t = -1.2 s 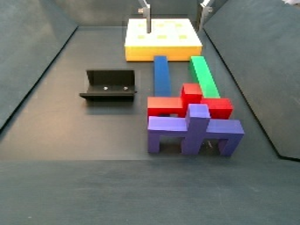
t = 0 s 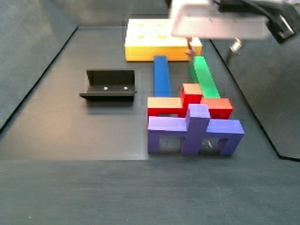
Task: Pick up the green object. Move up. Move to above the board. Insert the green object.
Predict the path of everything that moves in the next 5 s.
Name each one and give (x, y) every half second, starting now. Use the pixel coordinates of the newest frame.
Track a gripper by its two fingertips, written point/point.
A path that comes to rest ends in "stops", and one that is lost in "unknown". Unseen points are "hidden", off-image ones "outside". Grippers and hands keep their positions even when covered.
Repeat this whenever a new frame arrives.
green bar block: (204, 80) (204, 80) (208, 81) (211, 81) (210, 80) (210, 79) hidden hidden hidden hidden hidden
gripper: (192, 64)/(226, 65) (186, 73)/(219, 74) (196, 78)/(216, 79) (201, 78)/(215, 78) (201, 76)/(215, 76) (200, 76)/(213, 76) (204, 59)/(218, 59) (218, 1)/(236, 2) outside outside outside

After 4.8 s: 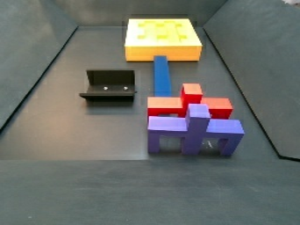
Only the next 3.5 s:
green bar block: hidden hidden hidden (176, 3) (172, 14) (173, 23) (173, 28) (173, 29)
gripper: outside outside outside outside (164, 8)/(175, 9) (165, 20)/(176, 20) (166, 23)/(177, 23) (166, 25)/(177, 25)

